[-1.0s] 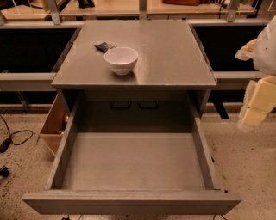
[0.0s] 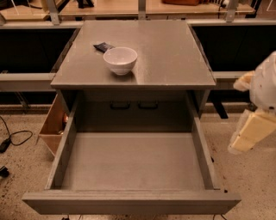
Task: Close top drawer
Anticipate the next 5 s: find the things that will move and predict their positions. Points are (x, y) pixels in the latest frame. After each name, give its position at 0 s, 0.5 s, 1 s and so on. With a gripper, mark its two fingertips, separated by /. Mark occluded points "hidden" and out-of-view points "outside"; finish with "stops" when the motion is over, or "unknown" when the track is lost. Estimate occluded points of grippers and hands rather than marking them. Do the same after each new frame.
grey top drawer: (133, 151) (133, 151) (133, 151) (133, 151) (133, 149) (133, 145) (134, 142) (134, 138) (134, 134) (133, 130) (133, 125)
white gripper with yellow fingers: (235, 86)/(232, 150) (224, 141)/(220, 170) (212, 194)/(214, 197) (206, 218)/(207, 218) (202, 215)/(203, 217) (198, 207)/(199, 211) (196, 200)/(197, 204) (193, 193)/(194, 196) (190, 184)/(191, 187) (190, 177)/(190, 180) (189, 169)/(189, 172)

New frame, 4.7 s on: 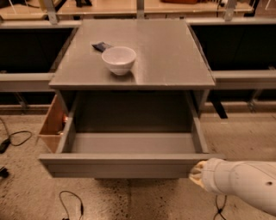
grey top drawer: (133, 128) (133, 124) (134, 119) (134, 114) (134, 110) (134, 108) (134, 105) (134, 103) (134, 102) (134, 100) (134, 98)
white gripper with yellow fingers: (189, 174)/(190, 177) (189, 167)/(189, 170) (188, 161)/(189, 164) (188, 155)/(188, 158) (186, 148)/(187, 151) (185, 141)/(186, 144) (182, 135)/(183, 138) (180, 131)/(181, 133) (181, 128)/(181, 139) (183, 119)/(184, 149) (185, 113)/(184, 150)

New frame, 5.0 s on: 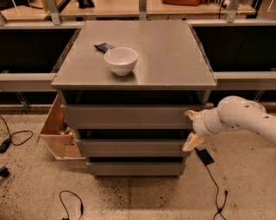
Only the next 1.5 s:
white gripper with yellow fingers: (185, 113)/(184, 150) (184, 125)/(183, 142) (190, 127)/(190, 134) (197, 126)/(198, 130)

